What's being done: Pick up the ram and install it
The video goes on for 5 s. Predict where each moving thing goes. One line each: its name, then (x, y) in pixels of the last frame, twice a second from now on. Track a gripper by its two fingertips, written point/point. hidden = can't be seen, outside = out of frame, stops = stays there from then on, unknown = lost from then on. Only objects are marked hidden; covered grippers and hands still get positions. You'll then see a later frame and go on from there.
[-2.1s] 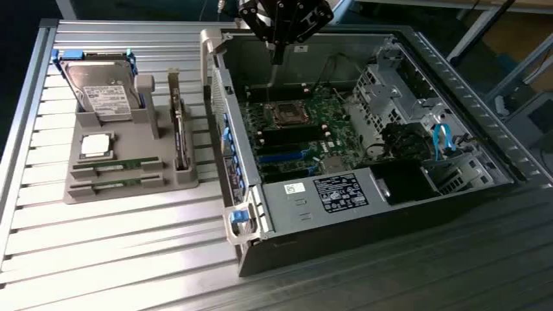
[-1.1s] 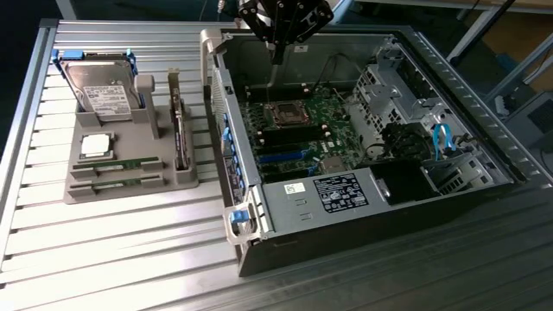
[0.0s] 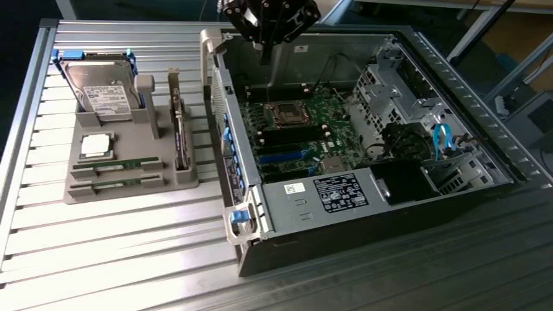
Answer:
black robot gripper: (263, 64)/(267, 64) (250, 65)/(254, 65) (237, 65)/(241, 65) (224, 66)/(228, 66) (211, 66)/(216, 66) (200, 67)/(204, 67) (189, 67)/(193, 67) (177, 68)/(181, 68) (165, 68)/(170, 68) (155, 68)/(159, 68) (147, 69)/(151, 69)

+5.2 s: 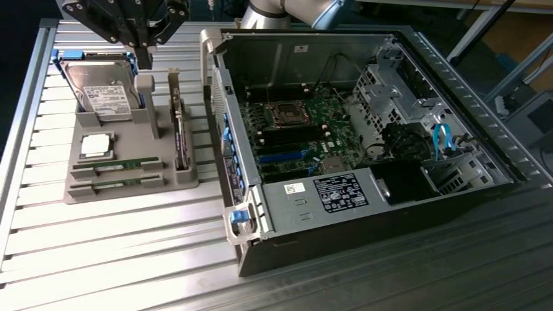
black robot gripper: (143, 69)/(148, 69) (129, 70)/(134, 70) (114, 70)/(119, 70) (101, 70)/(106, 70) (93, 71)/(98, 71) (91, 71)/(97, 71) stops

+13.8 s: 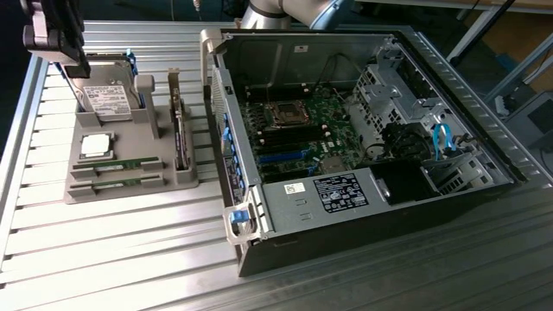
black robot gripper: (79, 78)/(81, 75) (80, 79)/(81, 77) (80, 80)/(82, 78) (81, 82)/(82, 79) (81, 83)/(82, 80) (81, 84)/(82, 81) (81, 86)/(82, 83) (81, 87)/(82, 85) (81, 88)/(82, 85) stops

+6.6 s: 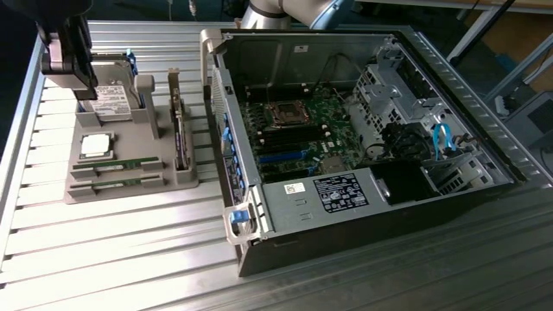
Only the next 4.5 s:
black robot gripper: (87, 100)/(87, 98) (88, 102)/(88, 99) (89, 104)/(90, 101) (91, 108)/(92, 105) (93, 112)/(94, 109) (95, 115)/(95, 112) (96, 118)/(97, 116) (98, 121)/(98, 119) (100, 124)/(100, 122) (101, 127)/(101, 125)

